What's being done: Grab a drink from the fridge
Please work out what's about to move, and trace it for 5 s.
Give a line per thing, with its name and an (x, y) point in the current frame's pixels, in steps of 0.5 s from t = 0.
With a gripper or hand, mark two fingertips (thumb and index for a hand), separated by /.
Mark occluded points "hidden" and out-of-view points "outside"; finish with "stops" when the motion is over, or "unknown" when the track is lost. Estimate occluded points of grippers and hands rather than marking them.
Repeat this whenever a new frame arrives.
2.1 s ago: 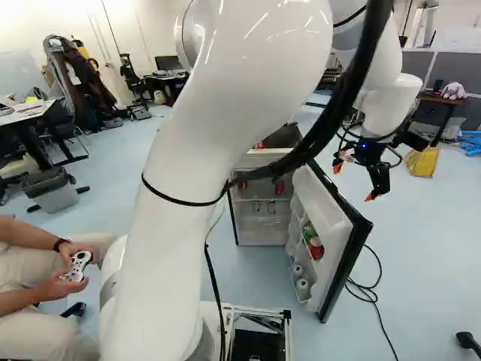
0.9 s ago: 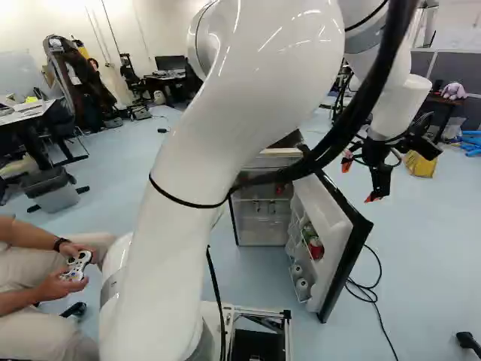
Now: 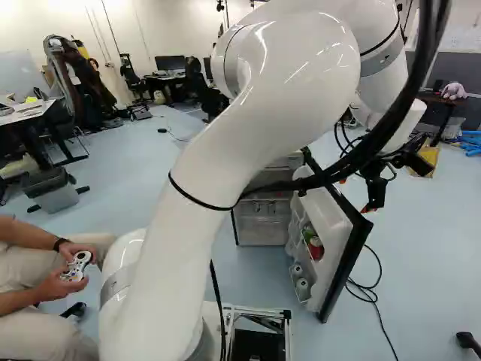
black mini fridge door: (328, 234) (328, 234) (328, 234) (319, 235) (306, 233) (292, 231) (282, 229) (277, 227) (272, 225) (271, 224) (270, 222)
robot's right gripper: (344, 186)/(364, 214) (345, 188)/(364, 217) (342, 191)/(361, 221) (335, 196)/(354, 227) (323, 199)/(341, 231) (312, 201)/(329, 232) (299, 200)/(316, 231) (285, 200)/(302, 230) (274, 200)/(292, 228) (268, 200)/(287, 226) (263, 199)/(284, 224)

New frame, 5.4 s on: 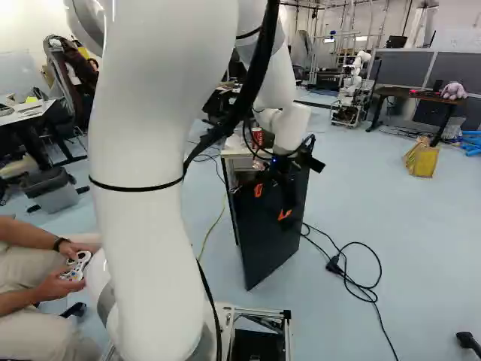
black mini fridge door: (269, 221) (268, 217) (267, 214) (266, 211) (266, 208) (265, 206) (265, 204) stops
robot's right gripper: (260, 199)/(282, 221) (256, 197)/(280, 217) (252, 195)/(277, 213) (252, 190)/(277, 206) (252, 184)/(277, 198) (250, 180)/(275, 192) (248, 175)/(273, 187) (245, 172)/(270, 183) (242, 171)/(267, 181) (240, 170)/(264, 180) (237, 169)/(262, 178)

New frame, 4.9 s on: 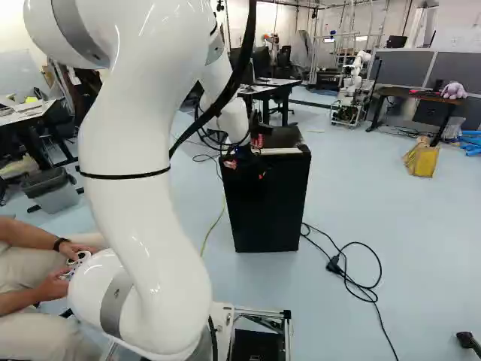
robot's right gripper: (238, 169)/(262, 178) (236, 168)/(260, 177) (235, 167)/(259, 176) (233, 171)/(258, 180) (234, 166)/(260, 175) (234, 156)/(261, 164) (231, 145)/(261, 150) (227, 137)/(258, 139) (225, 137)/(255, 138) (227, 140)/(256, 142) (232, 140)/(260, 143)

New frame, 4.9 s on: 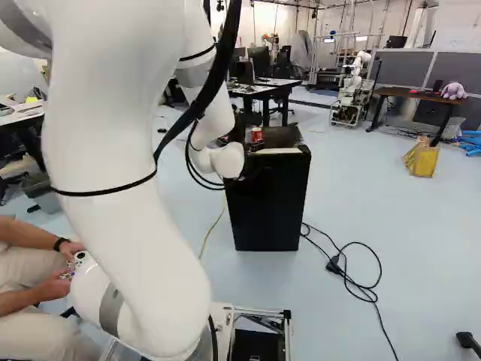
red soda can: (257, 138) (257, 138) (257, 138) hidden hidden hidden hidden hidden hidden hidden (251, 130)
white game controller: (77, 267) (77, 267) (77, 267) (77, 267) (77, 267) (77, 267) (77, 267) (77, 267) (76, 268) (76, 269) (65, 274)
hand on the left: (71, 269)/(84, 281) (71, 269)/(84, 281) (71, 268)/(84, 281) (70, 269)/(84, 281) (68, 274)/(84, 281) (68, 275)/(83, 281) (69, 274)/(83, 281) (71, 275)/(83, 281) (73, 277)/(83, 282) (73, 277)/(82, 284) (62, 281)/(68, 291)
hand on the right: (73, 262)/(93, 259) (76, 260)/(95, 259) (74, 262)/(95, 259) (74, 261)/(95, 259) (74, 260)/(95, 259) (74, 261)/(95, 259) (73, 261)/(95, 259) (74, 261)/(95, 259) (77, 261)/(94, 260) (82, 263)/(93, 260) (71, 268)/(83, 264)
robot's right gripper: (230, 140)/(259, 142) (238, 143)/(265, 146) (240, 143)/(267, 146) (245, 138)/(271, 142) (246, 137)/(271, 141) (247, 137)/(270, 140) (254, 136)/(264, 137) (254, 129)/(264, 130) (253, 127)/(263, 128) (250, 128)/(261, 128) (244, 130)/(255, 131)

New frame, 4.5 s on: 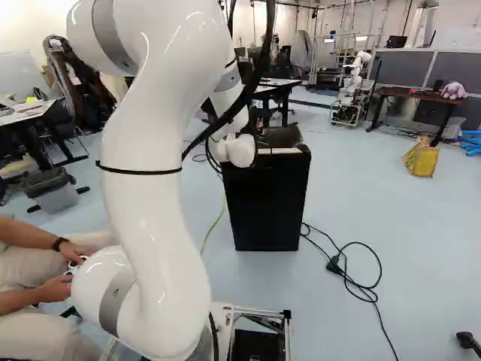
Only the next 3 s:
red soda can: hidden (251, 130) (240, 135) (229, 148) (223, 158) (222, 163) (220, 168)
white game controller: (76, 269) (65, 274) (43, 282) (35, 287) hidden hidden hidden
hand on the left: (73, 277)/(82, 284) (62, 281)/(68, 291) (34, 289)/(50, 295) (21, 294)/(38, 301) (17, 295)/(35, 302) outside outside
hand on the right: (82, 263)/(93, 260) (71, 268)/(83, 264) (49, 275)/(61, 278) (41, 281)/(53, 283) outside outside outside
robot's right gripper: (250, 128)/(261, 128) (244, 130)/(255, 131) (235, 138)/(246, 139) (227, 150)/(238, 151) (221, 162)/(234, 162) (219, 168)/(232, 168) (219, 169)/(231, 169)

